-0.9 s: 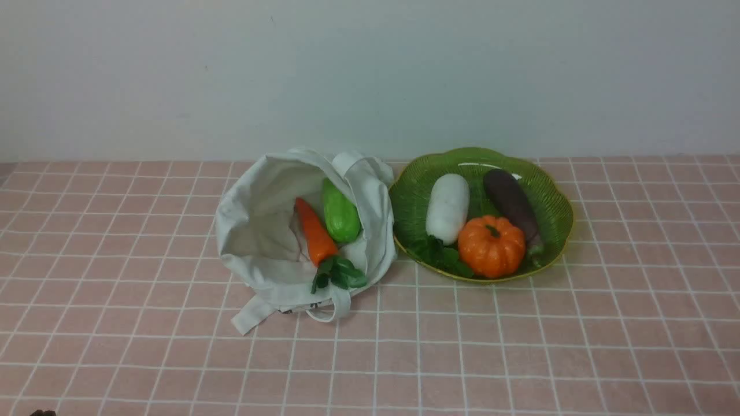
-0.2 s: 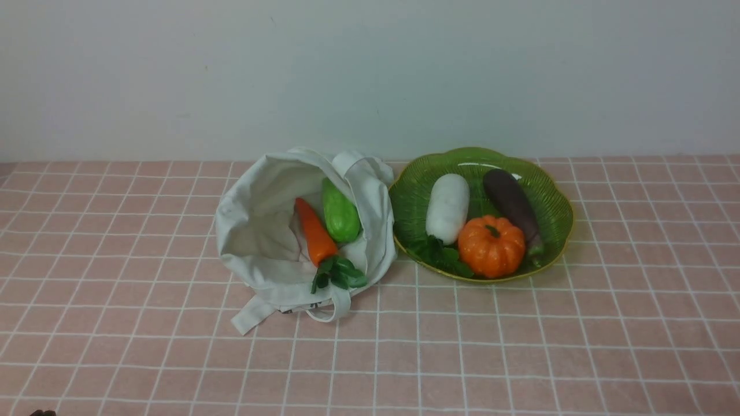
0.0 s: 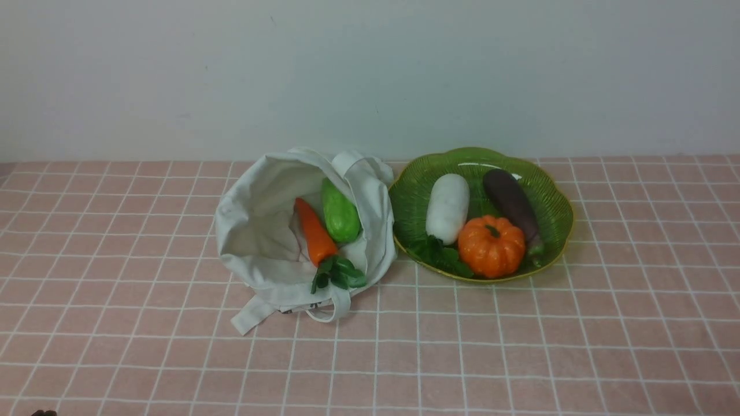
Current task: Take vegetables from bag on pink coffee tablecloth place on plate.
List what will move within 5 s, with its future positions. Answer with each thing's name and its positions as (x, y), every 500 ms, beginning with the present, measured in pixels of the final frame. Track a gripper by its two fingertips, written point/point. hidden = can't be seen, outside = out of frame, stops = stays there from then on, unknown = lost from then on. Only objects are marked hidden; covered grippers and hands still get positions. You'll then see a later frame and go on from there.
orange carrot with green leaves: (321, 244) (321, 244) (321, 244) (321, 244) (322, 245) (322, 247) (365, 224) (436, 185) (450, 193) (425, 213) (413, 217)
green cucumber: (339, 211) (339, 211) (339, 211) (339, 211) hidden hidden hidden (323, 220) stops
robot's left gripper: outside outside (106, 361)/(106, 361) (183, 306)/(183, 306) (300, 264)/(310, 264) (306, 244)/(340, 245) (299, 269)/(326, 271) (369, 176)/(400, 178) (441, 200)/(464, 210) (420, 204)/(458, 219) (478, 99)/(487, 101)

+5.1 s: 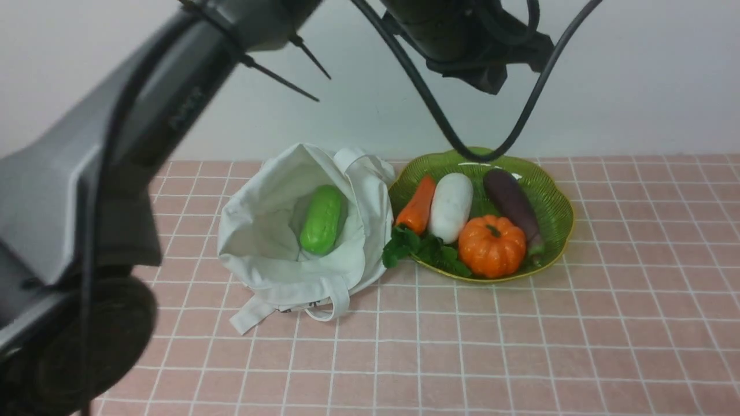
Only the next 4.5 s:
robot's left gripper: (493, 85)/(495, 85) (487, 51)/(487, 51) outside outside (29, 377)/(29, 377) (88, 402)/(88, 402) (60, 407)/(60, 407) outside outside outside

